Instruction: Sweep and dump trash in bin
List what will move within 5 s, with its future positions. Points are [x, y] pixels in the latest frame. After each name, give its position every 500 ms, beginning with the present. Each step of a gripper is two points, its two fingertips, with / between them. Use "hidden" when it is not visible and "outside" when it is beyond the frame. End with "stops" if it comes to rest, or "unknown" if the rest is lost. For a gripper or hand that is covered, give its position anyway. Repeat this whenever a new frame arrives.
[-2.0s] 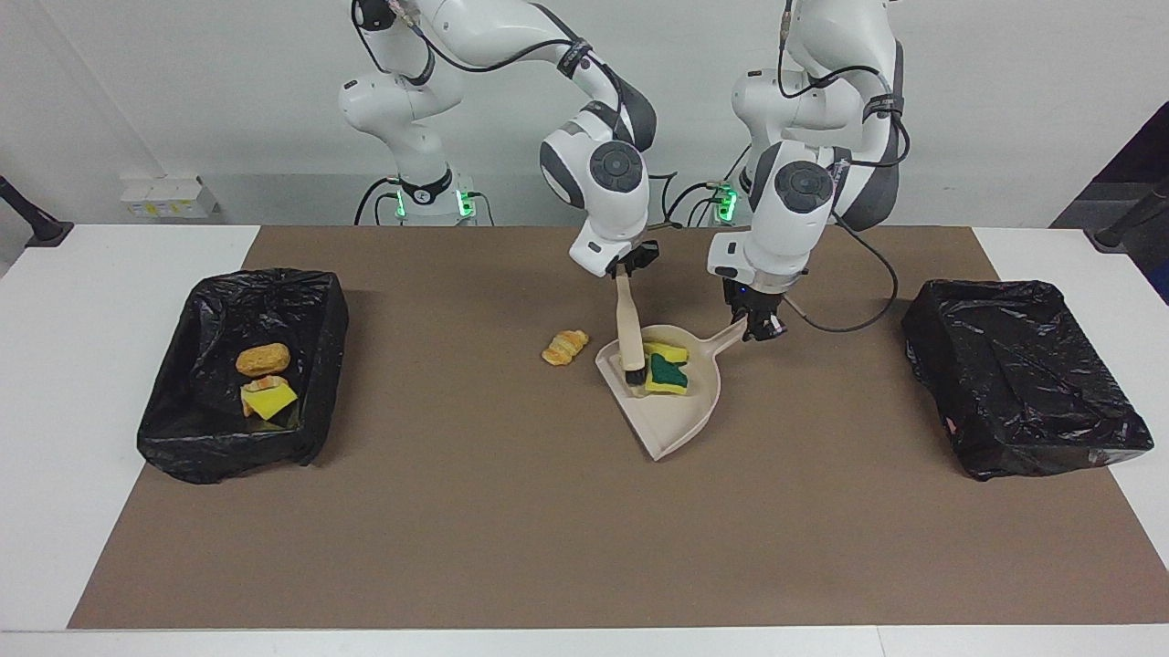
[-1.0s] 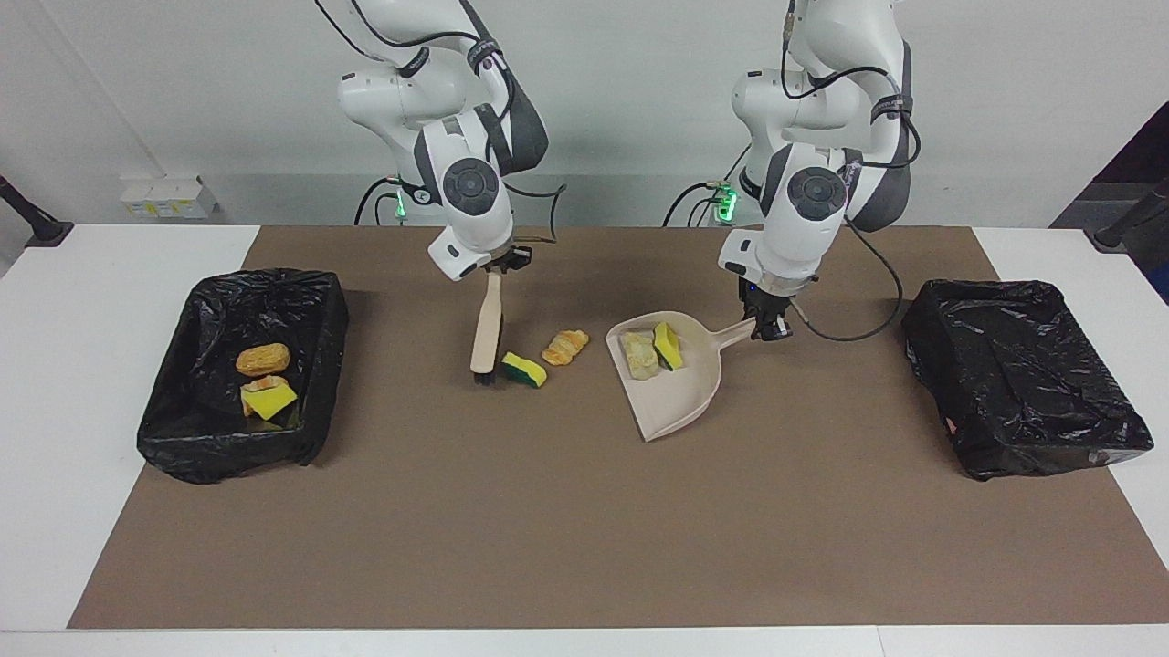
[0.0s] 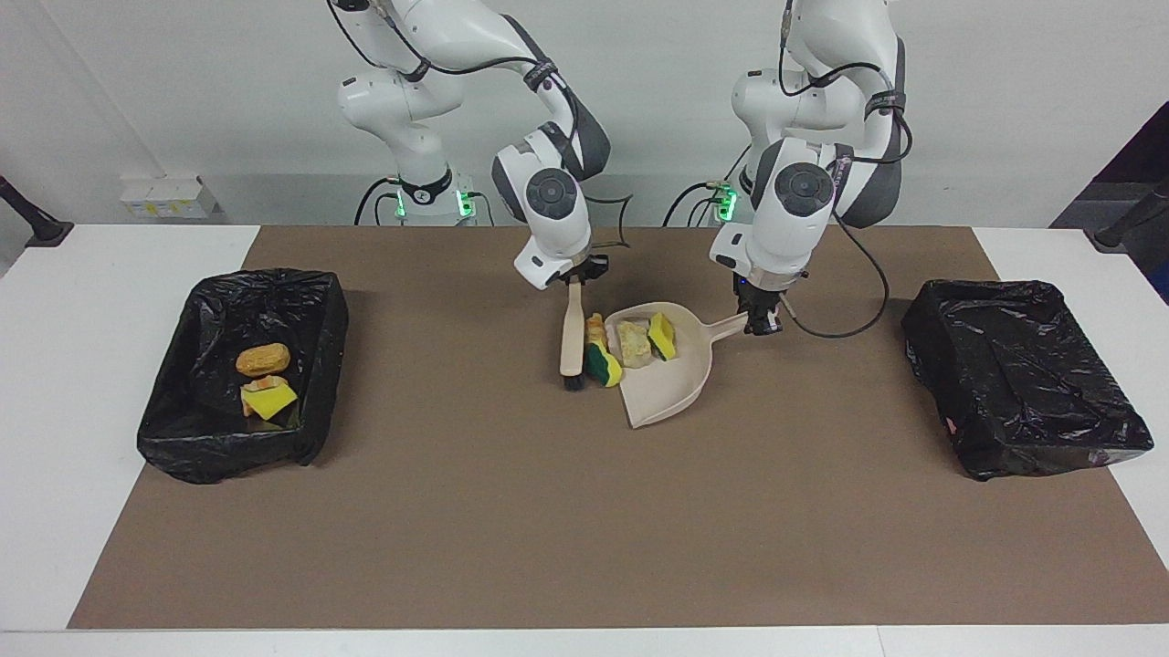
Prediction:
beige hand brush: [574, 330] [614, 325] [622, 323] [627, 315] [638, 305] [636, 300] [648, 298] [664, 279] [667, 263] [675, 270] [688, 267]
beige dustpan: [665, 360] [669, 360] [680, 363] [689, 375] [694, 379] [690, 372] [686, 361] [682, 352] stops
yellow-green sponge: [603, 365] [645, 369] [653, 372] [659, 365] [664, 349] [663, 344] [674, 343] [686, 337] [687, 325] stops
yellow-green sponge: [661, 336] [670, 336] [680, 339] [687, 347] [692, 352] [689, 346] [690, 339] [695, 333] stops
small croissant: [595, 336] [637, 339] [645, 339] [622, 352] [617, 357] [617, 350] [619, 337] [618, 325] stops
pale bread piece: [634, 343] [645, 338] [654, 341] [659, 349] [661, 364] [660, 359] [658, 349] [658, 335] stops
robot's right gripper: [584, 282]/[596, 282] [613, 276]/[626, 275] [613, 272]/[626, 270] [617, 259]/[630, 256] [623, 253]/[636, 250] [615, 249]/[629, 245] [634, 249]/[647, 245] [638, 233]/[651, 230] [642, 217]/[654, 214] [656, 225]/[668, 222] [668, 220]/[680, 217]

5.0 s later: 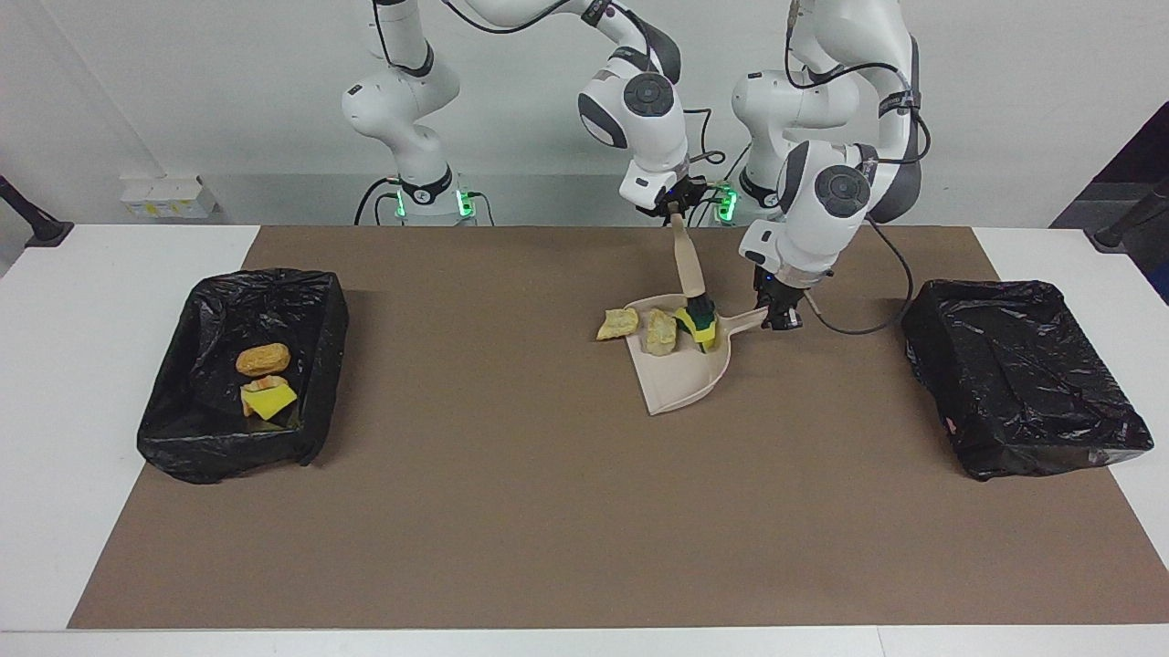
beige hand brush: [689, 266] [654, 267] [614, 293] [594, 306] [565, 325] [610, 315] [635, 308] [625, 292] [610, 262] [605, 243] [614, 247]
beige dustpan: [681, 350] [681, 350] [681, 350] [681, 350] [681, 349] [678, 343] [682, 345] [704, 356] [747, 370] [855, 346] [952, 337]
yellow-green sponge: [696, 327] [672, 337] [653, 355] [652, 357] [655, 355] [658, 348] [674, 347] [687, 360] [724, 374] [839, 355] [939, 344]
yellow-green sponge: [701, 328] [696, 332] [694, 331] [694, 330] [694, 330] [696, 328] [709, 334] [728, 342] [768, 349] [867, 322] [952, 309]
small croissant: [617, 323] [617, 323] [617, 323] [619, 323] [618, 322] [632, 315] [658, 312] [672, 325] [702, 341] [798, 324] [886, 321]
pale bread piece: [659, 332] [658, 331] [661, 329] [661, 328] [661, 328] [666, 323] [682, 326] [700, 337] [737, 349] [838, 324] [926, 315]
robot's left gripper: [760, 313]/[766, 327] [760, 313]/[766, 327] [760, 313]/[766, 327] [760, 313]/[766, 327] [760, 315]/[765, 328] [760, 315]/[765, 328] [763, 315]/[769, 329] [784, 318]/[793, 331] [816, 315]/[827, 327] [903, 272]/[918, 283] [1023, 238]/[1042, 247]
robot's right gripper: [667, 220]/[679, 216] [632, 228]/[644, 225] [578, 259]/[591, 257] [542, 275]/[554, 274] [566, 285]/[578, 283] [612, 272]/[624, 269] [616, 263]/[628, 261] [601, 233]/[614, 231] [588, 217]/[601, 215] [591, 198]/[603, 198] [611, 223]/[622, 224]

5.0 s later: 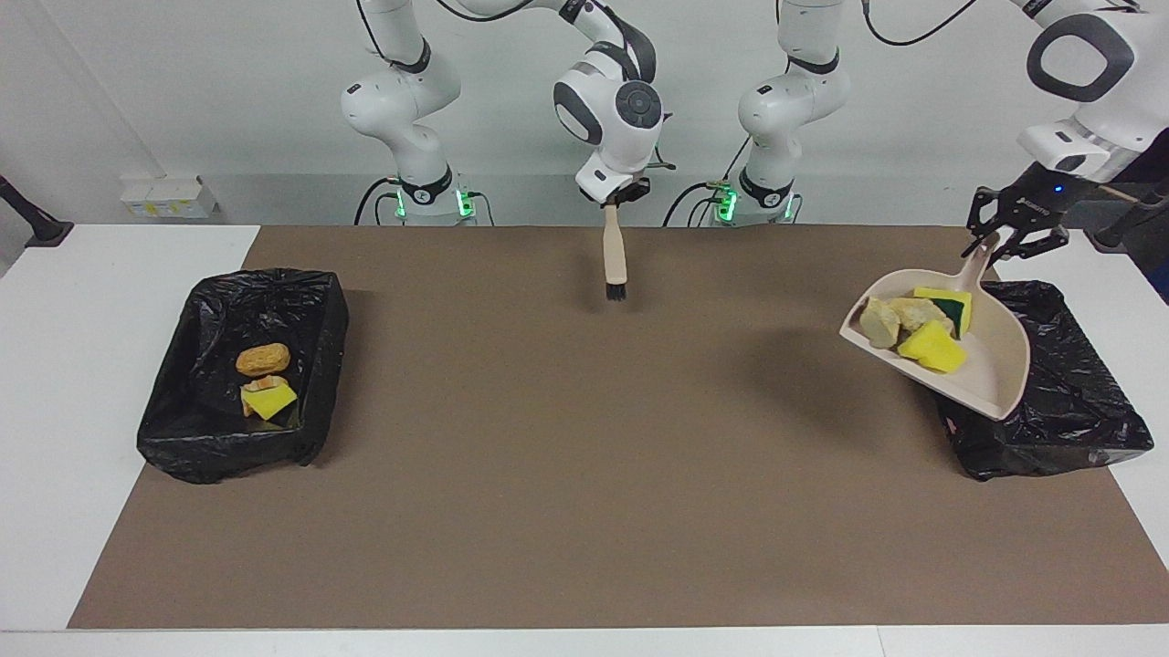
beige dustpan: [944, 338] [1025, 330] [1106, 323] [1116, 332] [1120, 342] [1127, 336] [1129, 315] [1046, 323] [869, 376] [727, 404] [617, 424]
yellow-green sponge: [932, 345] [1012, 339] [1093, 332] [1089, 338] [1073, 353] [1070, 372] [1083, 374] stops
yellow-green sponge: [944, 310] [1034, 302] [1124, 294] [1098, 336] [1049, 390] stops
small croissant: [879, 321] [959, 317] [1040, 312] [1020, 327] [980, 340] stops
pale bread piece: [919, 316] [1002, 308] [1086, 301] [1067, 322] [1030, 345] [1028, 351] stops
robot's left gripper: [1013, 241]/[1032, 250] [1103, 219]/[1124, 227] outside outside outside outside outside [1074, 219]/[1101, 227] [849, 272]/[871, 274] [703, 303]/[722, 305] [615, 342]/[632, 344]
robot's right gripper: [610, 221]/[621, 221] [609, 226]/[620, 226] [606, 228]/[618, 229] [607, 233]/[629, 234] [563, 260]/[606, 267] [465, 295]/[514, 309] [347, 260]/[405, 272] [301, 229]/[365, 242] stops

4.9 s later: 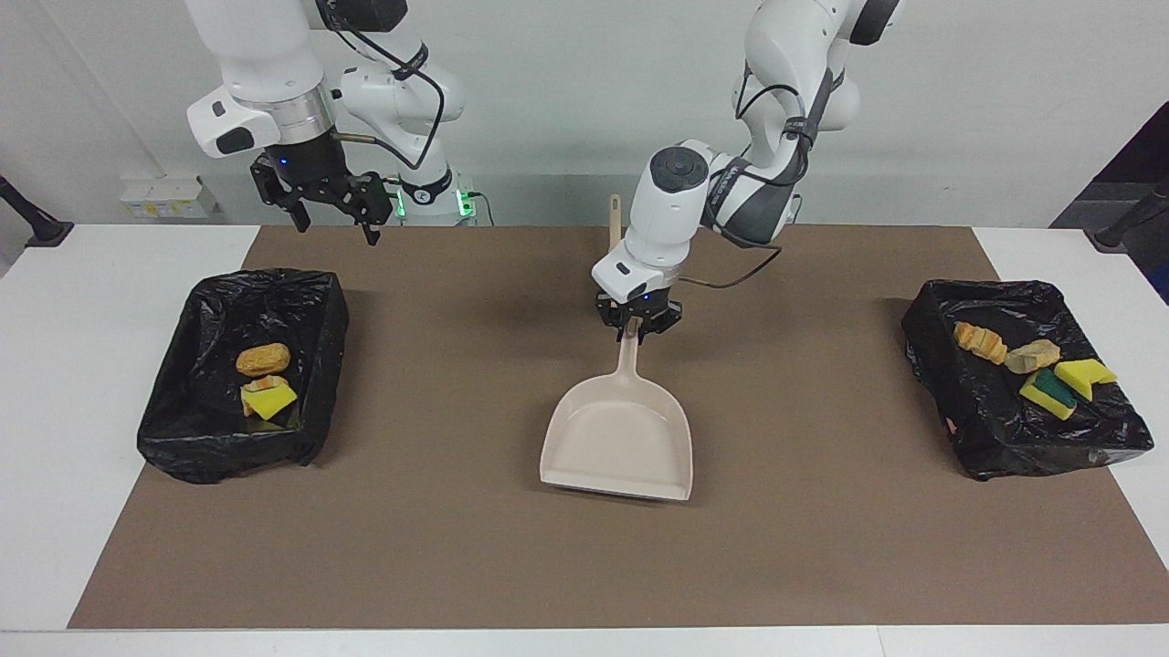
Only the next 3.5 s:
robot's left gripper: [622, 338]/[639, 341] [610, 343]/[626, 345] [603, 342]/[629, 344] [641, 349]/[690, 346] [734, 323]/[788, 318] [742, 315]/[797, 310] [826, 294]/[885, 290] [904, 256]/[966, 254]

